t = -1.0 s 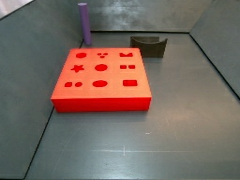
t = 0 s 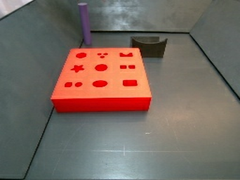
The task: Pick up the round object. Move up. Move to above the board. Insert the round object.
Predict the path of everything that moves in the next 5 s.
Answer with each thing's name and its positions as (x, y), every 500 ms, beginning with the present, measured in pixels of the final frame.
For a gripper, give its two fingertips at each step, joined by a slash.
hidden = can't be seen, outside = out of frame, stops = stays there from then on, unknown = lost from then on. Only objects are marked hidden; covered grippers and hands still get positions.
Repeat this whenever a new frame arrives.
purple cylinder: (85, 24) (85, 24) (85, 24) (83, 23) (83, 23) (82, 21) (81, 14) (79, 6) (79, 1) (83, 0) (93, 1)
gripper: (103, 1)/(80, 0) (93, 7)/(70, 6) (93, 12)/(71, 11) (87, 11)/(77, 11) (87, 12)/(77, 12) (86, 8)/(76, 8) outside outside outside outside outside

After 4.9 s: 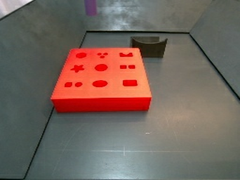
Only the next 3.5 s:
purple cylinder: (90, 1) (105, 2) (114, 6) (102, 21) (96, 33) (98, 41) (101, 50) (102, 55)
gripper: outside outside outside outside (104, 15)/(87, 15) (105, 24)/(89, 24) (104, 36)/(89, 37) (109, 45)/(95, 45)

